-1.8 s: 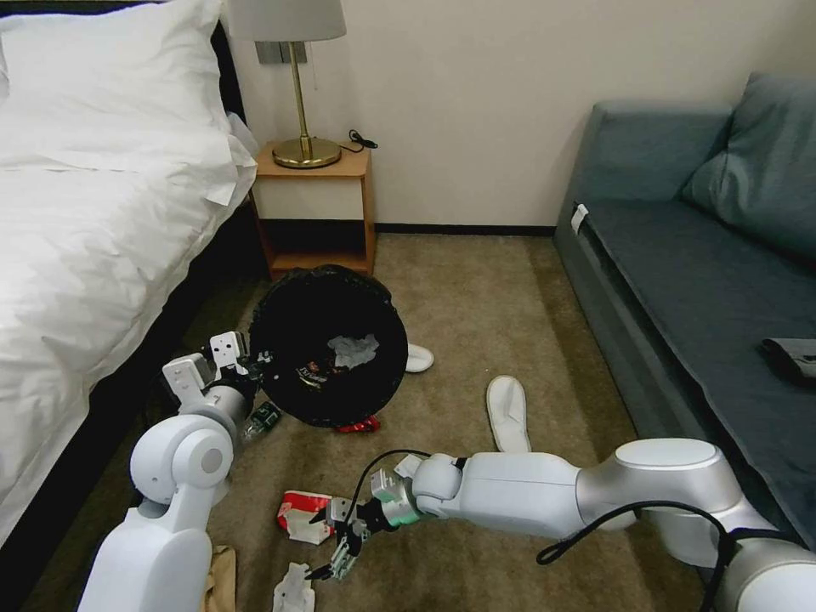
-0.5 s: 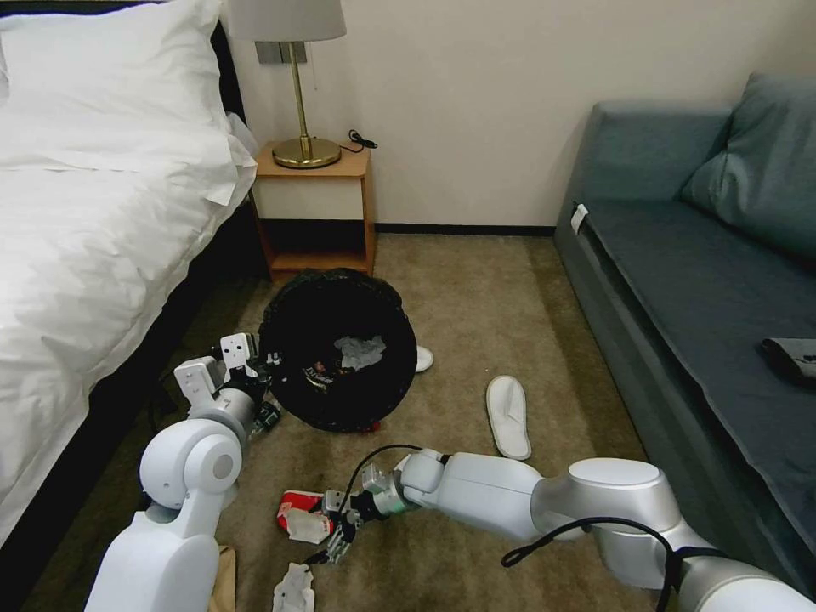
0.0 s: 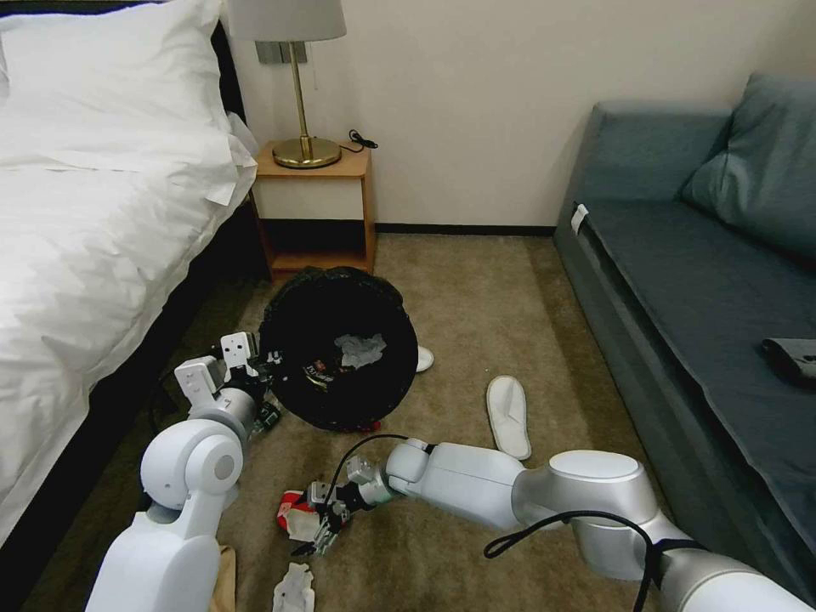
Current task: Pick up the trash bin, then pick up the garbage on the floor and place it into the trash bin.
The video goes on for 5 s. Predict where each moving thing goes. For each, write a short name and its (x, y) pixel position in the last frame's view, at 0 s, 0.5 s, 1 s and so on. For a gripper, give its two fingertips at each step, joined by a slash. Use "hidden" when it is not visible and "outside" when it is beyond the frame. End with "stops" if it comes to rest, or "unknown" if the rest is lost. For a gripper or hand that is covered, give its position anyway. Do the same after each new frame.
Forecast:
black trash bin: (339, 348) (335, 348) (335, 350) (335, 352) (335, 353) (333, 358) (321, 382) (307, 374) (300, 374) (304, 377) (314, 387)
red and white paper bag: (306, 516) (306, 516) (306, 522) (305, 527) (305, 531) (306, 519) (311, 459) (375, 447) (384, 435) (414, 404) (424, 375)
robot's left gripper: (281, 345)/(281, 345) (278, 345)/(278, 345) (276, 344)/(276, 344) (277, 343)/(277, 343) (278, 352)/(279, 352) (278, 355)/(279, 355) (271, 385)/(271, 384) (261, 388)/(262, 388) (251, 386)/(252, 386) (251, 385)/(251, 385) (266, 401)/(266, 400)
robot's right gripper: (298, 503)/(295, 554) (309, 501)/(306, 550) (319, 510)/(315, 555) (317, 520)/(315, 537) (316, 526)/(316, 527) (316, 518)/(316, 518) (325, 455)/(325, 456) (380, 451)/(380, 451) (397, 434)/(396, 434) (426, 415)/(426, 415) (445, 379)/(445, 379)

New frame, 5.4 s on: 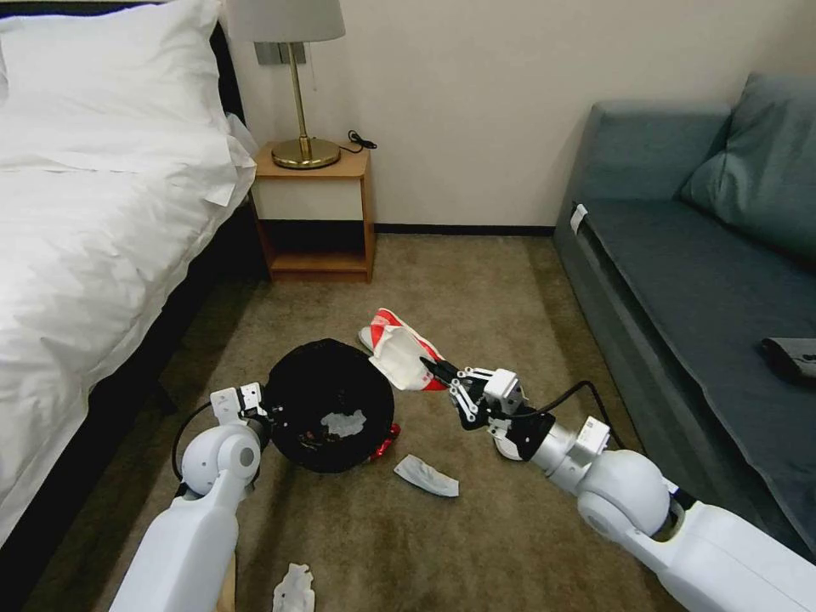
black trash bin: (329, 404) (340, 403) (340, 397) (336, 393) (333, 390) (330, 391) (323, 388) (298, 363) (268, 332) (263, 314) (256, 315)
red and white paper bag: (407, 352) (356, 355) (339, 374) (358, 426) (349, 400) (342, 393) (335, 392) (315, 367) (293, 336) (292, 319) (283, 319)
robot's left gripper: (278, 409)/(279, 409) (290, 406)/(290, 406) (288, 401)/(289, 401) (285, 397)/(285, 397) (282, 392)/(282, 392) (281, 391)/(281, 391) (271, 394)/(272, 394) (242, 358)/(242, 358) (196, 343)/(196, 342) (214, 328)/(214, 328) (205, 327)/(206, 327)
robot's right gripper: (426, 361)/(426, 361) (373, 362)/(373, 362) (354, 373)/(354, 374) (367, 382)/(359, 390) (381, 369)/(351, 400) (391, 360)/(349, 404) (430, 269)/(382, 312) (513, 337)/(469, 367) (395, 393)/(368, 433) (298, 489)/(274, 540) (298, 540)/(281, 596)

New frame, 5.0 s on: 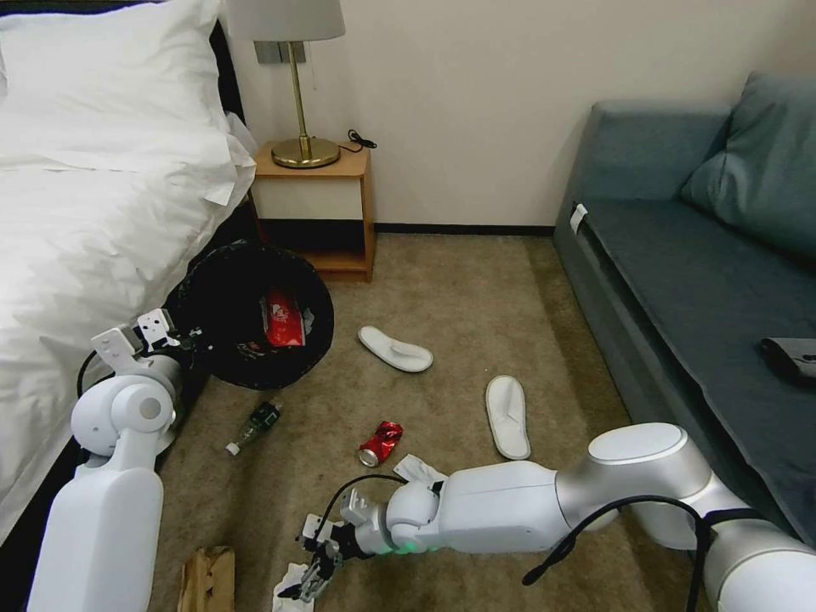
black trash bin: (256, 315) (263, 316) (269, 320) (278, 323) (285, 323) (289, 323) (295, 323) (295, 320) (295, 317) (294, 318) (284, 318)
red and white paper bag: (283, 319) (289, 320) (295, 323) (302, 325) (308, 325) (310, 324) (314, 324) (314, 321) (314, 319) (313, 319) (304, 318)
crumpled white tissue: (293, 593) (293, 593) (293, 593) (293, 593) (294, 593) (294, 594) (294, 595) (293, 589) (293, 585) (293, 573) (286, 540)
robot's left gripper: (205, 327)/(206, 327) (212, 328)/(213, 327) (217, 328)/(217, 328) (226, 329)/(226, 329) (232, 329)/(232, 329) (236, 329)/(236, 329) (241, 329)/(242, 329) (240, 327)/(240, 327) (239, 322)/(239, 322) (241, 322)/(241, 322) (229, 323)/(230, 323)
robot's right gripper: (298, 540)/(281, 596) (311, 546)/(295, 600) (317, 542)/(302, 594) (312, 529)/(298, 579) (294, 527)/(280, 578) (305, 546)/(290, 597) (313, 547)/(300, 592) (312, 553)/(307, 570) (309, 557)/(309, 557) (308, 554)/(308, 554) (290, 513)/(290, 513)

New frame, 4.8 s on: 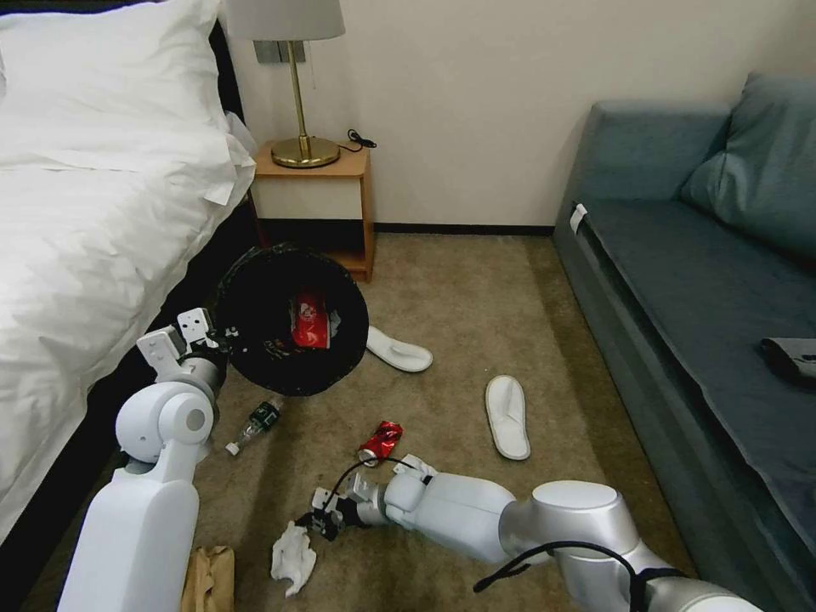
black trash bin: (291, 320) (274, 316) (258, 311) (257, 315) (255, 319) (251, 324) (251, 328) (263, 340) (275, 353) (291, 367) (305, 378)
red and white paper bag: (310, 320) (295, 316) (281, 311) (280, 316) (277, 321) (273, 325) (270, 330) (280, 342) (290, 355) (305, 371) (319, 384)
crumpled white tissue: (293, 557) (276, 515) (259, 473) (284, 462) (310, 442) (335, 411) (356, 386) (372, 353) (388, 319) (368, 296) (329, 279)
robot's left gripper: (237, 324)/(237, 324) (223, 320)/(223, 320) (204, 318)/(204, 318) (201, 323)/(202, 322) (202, 325)/(202, 325) (198, 331)/(198, 331) (196, 336)/(197, 336) (206, 340)/(206, 340) (221, 354)/(221, 354) (233, 369)/(234, 369) (258, 381)/(258, 381)
robot's right gripper: (299, 525)/(299, 526) (281, 495)/(281, 495) (265, 467)/(265, 468) (280, 452)/(280, 452) (308, 437)/(308, 437) (337, 403)/(337, 403) (359, 378)/(359, 378) (403, 359)/(403, 359) (405, 313)/(405, 313) (388, 282)/(388, 282) (343, 255)/(343, 255)

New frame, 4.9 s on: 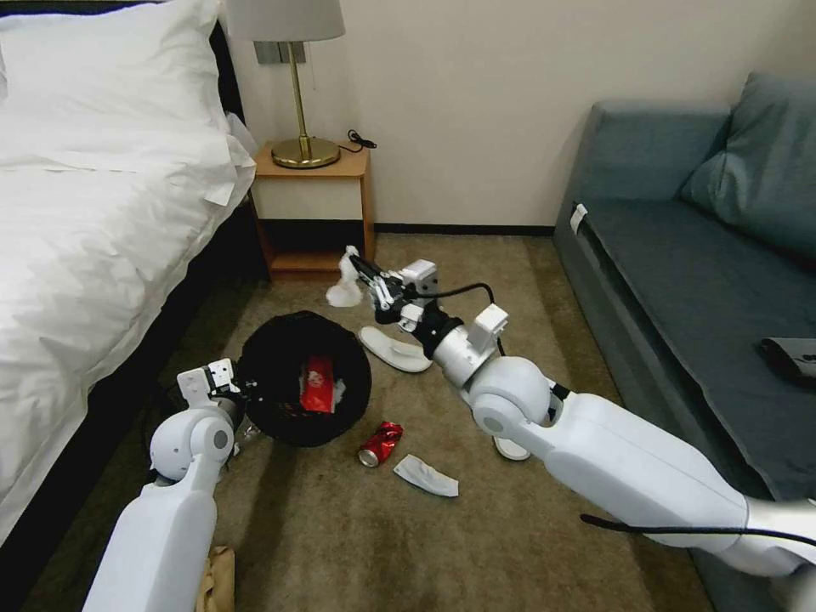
black trash bin: (305, 379) (307, 376) (301, 370) (299, 366) (298, 361) (296, 357) (297, 360) (293, 365) (270, 347) (254, 330) (260, 328)
red and white paper bag: (318, 385) (325, 380) (320, 374) (319, 370) (317, 367) (316, 363) (318, 365) (310, 368) (291, 351) (280, 336) (286, 333)
crumpled white tissue: (345, 280) (261, 273) (274, 310) (282, 336) (289, 363) (297, 389) (300, 391) (294, 398) (274, 381) (264, 365) (270, 362)
robot's left gripper: (251, 381)/(251, 381) (257, 377)/(257, 377) (252, 372)/(252, 372) (247, 374)/(248, 374) (244, 362)/(245, 361) (246, 362)/(246, 361) (246, 364)/(246, 364) (242, 370)/(242, 370) (216, 356)/(216, 356) (198, 340)/(199, 340) (207, 338)/(207, 338)
robot's right gripper: (358, 262)/(357, 262) (274, 245)/(274, 246) (281, 284)/(280, 284) (301, 292)/(300, 292) (319, 314)/(314, 317) (329, 305)/(294, 329) (334, 288)/(281, 324) (340, 183)/(279, 215) (457, 266)/(410, 279) (421, 359)/(381, 373) (341, 414)/(302, 440)

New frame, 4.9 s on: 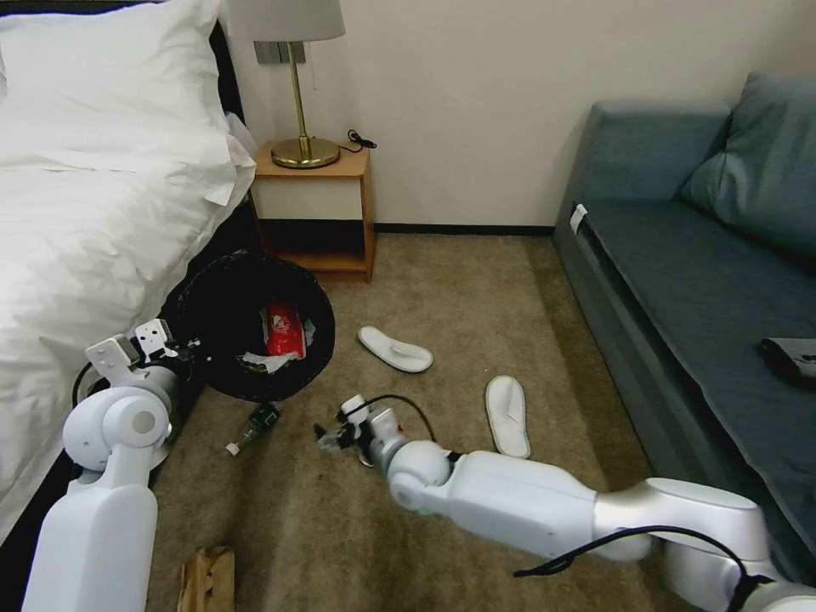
black trash bin: (258, 326) (268, 334) (273, 338) (270, 338) (267, 339) (262, 336) (259, 334) (257, 333) (259, 334) stops
red and white paper bag: (284, 332) (292, 338) (297, 342) (293, 342) (289, 343) stops
crumpled white tissue: (268, 361) (277, 368) (282, 371) (277, 372) (272, 372) stops
robot's left gripper: (205, 338)/(205, 338) (214, 344)/(214, 343) (221, 348)/(221, 348) (221, 348)/(221, 348) (213, 348)/(213, 348) stops
robot's right gripper: (353, 405)/(313, 430) (308, 455)/(268, 486) (275, 504)/(233, 540) (267, 491)/(225, 529) (295, 413)/(254, 443) (342, 413)/(305, 437) (378, 423)/(342, 444) (395, 423)/(359, 440) (407, 415)/(371, 430) (412, 425)/(376, 440) (415, 429)/(379, 439)

